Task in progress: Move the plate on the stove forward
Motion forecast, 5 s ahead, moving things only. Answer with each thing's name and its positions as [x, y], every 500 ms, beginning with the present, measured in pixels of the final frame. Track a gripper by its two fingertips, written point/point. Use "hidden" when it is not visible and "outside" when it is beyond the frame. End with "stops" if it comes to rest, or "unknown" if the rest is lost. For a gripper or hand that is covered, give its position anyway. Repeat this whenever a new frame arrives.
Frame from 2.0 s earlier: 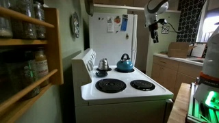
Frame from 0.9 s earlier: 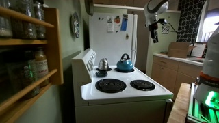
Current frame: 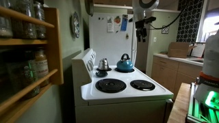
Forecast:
gripper: [140, 42]/[144, 42] [138, 42]/[144, 42] [137, 42]/[144, 42] [135, 45]/[142, 44] [129, 46]/[134, 46] [120, 50]/[123, 50] [117, 56]/[117, 57] [116, 59]/[116, 60] [110, 57]/[112, 60] [104, 63]/[108, 66] [103, 67]/[107, 71]

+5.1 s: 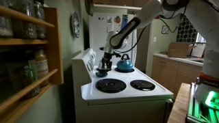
small dark teal plate: [102, 74] [102, 74] [102, 74] [102, 73] [103, 73] [103, 72] [109, 72] [118, 70] [125, 70] [129, 70] [132, 71]
gripper: [103, 68]/[107, 72] [102, 71]/[106, 75] [101, 73]/[106, 76] [101, 75]/[104, 77] [102, 75]/[102, 75] [104, 72]/[104, 72] [111, 72]/[111, 72] [118, 69]/[118, 70] [124, 69]/[124, 70] [129, 71]/[128, 71] [129, 70]/[129, 71]

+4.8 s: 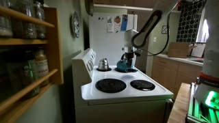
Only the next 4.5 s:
small dark teal plate: [132, 70] [133, 71] [134, 71] [136, 72] [136, 72] [136, 73] stops
gripper: [129, 70]/[129, 71] [129, 71]/[129, 71] [132, 72]/[131, 72] [132, 73]/[132, 73] [133, 73]/[133, 73] [132, 74]/[132, 74] [132, 74]/[131, 75] [132, 71]/[129, 76] [132, 64]/[129, 69] [135, 58]/[133, 62]

